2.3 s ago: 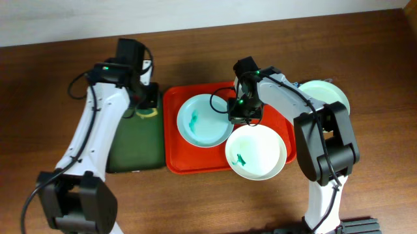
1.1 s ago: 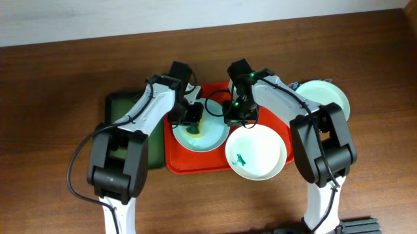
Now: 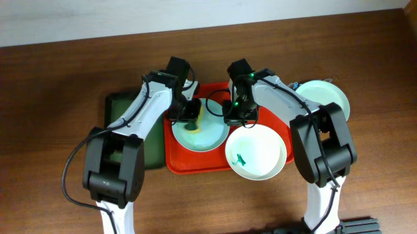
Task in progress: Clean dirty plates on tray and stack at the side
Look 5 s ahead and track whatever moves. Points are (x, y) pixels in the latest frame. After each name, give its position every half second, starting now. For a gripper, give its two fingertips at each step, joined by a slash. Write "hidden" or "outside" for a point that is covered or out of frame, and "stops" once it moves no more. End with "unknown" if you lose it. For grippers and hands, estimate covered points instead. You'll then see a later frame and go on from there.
yellow-green sponge: (194, 124) (198, 124) (202, 125) (201, 126) (178, 127) (155, 128) (137, 129) stops
light blue plate: (201, 125) (201, 125) (201, 126) (201, 126) (201, 126) (201, 126) (201, 125) (201, 118) (200, 109) (169, 113) (150, 102)
robot's left gripper: (196, 120)/(196, 120) (198, 134)/(198, 134) (188, 126)/(188, 126) (197, 111)/(197, 111) (133, 117)/(133, 117) (123, 117)/(142, 114) (69, 103)/(103, 87) stops
robot's right gripper: (228, 124)/(228, 124) (228, 124)/(228, 124) (228, 124)/(228, 124) (223, 123)/(232, 123) (220, 123)/(234, 123) (221, 123)/(233, 123) (226, 123)/(228, 123) (229, 117)/(229, 117) (227, 103)/(228, 103) (191, 107)/(191, 107) (167, 89)/(167, 89)

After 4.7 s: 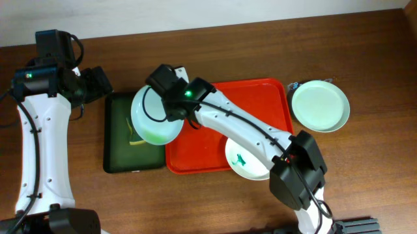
light blue plate: (157, 115) (146, 93) (147, 101) (191, 84) (281, 76) (330, 95) (328, 110) stops
robot's right gripper: (180, 103)/(181, 103) (165, 88)/(165, 88) (169, 83)/(169, 83) (205, 73)/(205, 73) (313, 78)/(313, 79) (359, 103)/(359, 103) (348, 111)/(364, 122) (337, 113)/(361, 124) (300, 135)/(326, 141) (279, 153)/(302, 154) (277, 155)/(288, 157)

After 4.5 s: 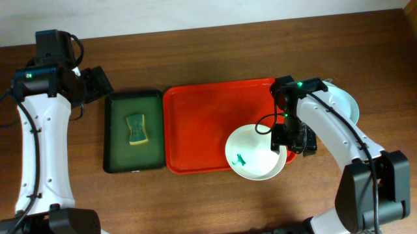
white plate: (256, 152) (255, 153) (253, 154) (236, 133) (230, 121) (229, 118) (229, 118) (228, 117) (225, 117) stops
robot's right gripper: (279, 153)/(302, 154) (277, 155)/(288, 157) (281, 162)/(283, 162) (262, 139)/(262, 139) (256, 126)/(256, 126) (243, 125)/(255, 129) (256, 113)/(262, 114) (258, 115)/(259, 116) (254, 129)/(255, 129) (243, 113)/(263, 115) (243, 112)/(267, 112)

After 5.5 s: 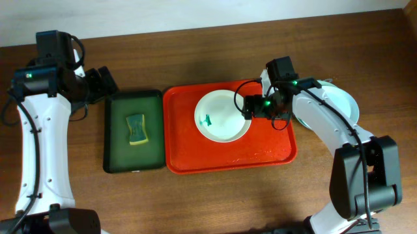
robot's left gripper: (80, 104)/(112, 87) (110, 116)/(131, 107) (126, 126)/(144, 122) (129, 130)/(145, 127) (133, 131)/(143, 129) (138, 133)/(138, 133) (134, 122)/(134, 122) stops
robot's right gripper: (243, 113)/(268, 114) (243, 113)/(268, 114) (243, 114)/(268, 114) (243, 114)/(268, 114) (243, 114)/(268, 114) (245, 115)/(267, 116) (249, 114)/(262, 114) (253, 115)/(260, 115) (252, 121)/(253, 121) (249, 116)/(260, 117) (253, 116)/(258, 116)

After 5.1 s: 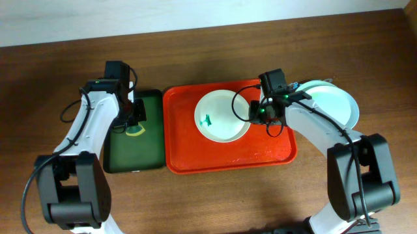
yellow-green sponge: (135, 129) (135, 129) (135, 129) (135, 129) (136, 129) (140, 124) (137, 117) (142, 117) (160, 121) (183, 129) (188, 133)
white plate: (223, 116) (223, 116) (223, 116) (223, 116) (222, 115) (215, 126) (211, 130) stops
robot's left gripper: (134, 122)/(134, 122) (134, 122)/(134, 122) (134, 122)/(134, 122) (134, 122)/(134, 122) (137, 122)/(137, 122) (140, 123)/(140, 123) (138, 110)/(138, 110) (139, 109)/(139, 109) (158, 110)/(158, 110) (186, 125)/(186, 125) (191, 126)/(191, 126)
robot's right gripper: (252, 116)/(258, 116) (254, 120)/(259, 120) (253, 118)/(259, 119) (248, 108)/(257, 109) (248, 119)/(248, 119) (238, 132)/(238, 132) stops

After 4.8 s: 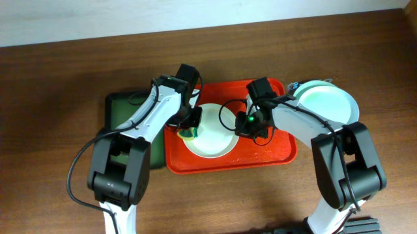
yellow-green sponge: (187, 133) (189, 134) (198, 130) (201, 124) (199, 144) (186, 131) (167, 111) (153, 118) (139, 124) (132, 127) (134, 125)
robot's left gripper: (190, 127)/(190, 127) (192, 122)/(192, 122) (197, 131)/(197, 131) (199, 119)/(199, 119) (211, 138)/(211, 138) (192, 131)/(192, 131) (172, 104)/(172, 104) (116, 115)/(116, 115) (121, 123)/(121, 123) (129, 123)/(135, 122) (96, 78)/(127, 69)
robot's right gripper: (237, 134)/(237, 134) (237, 134)/(237, 134) (237, 134)/(237, 134) (237, 134)/(237, 134) (237, 134)/(237, 134) (237, 134)/(237, 134) (237, 134)/(237, 134) (236, 133)/(237, 133) (237, 133)/(237, 133) (236, 133)/(237, 133) (233, 124)/(243, 126)

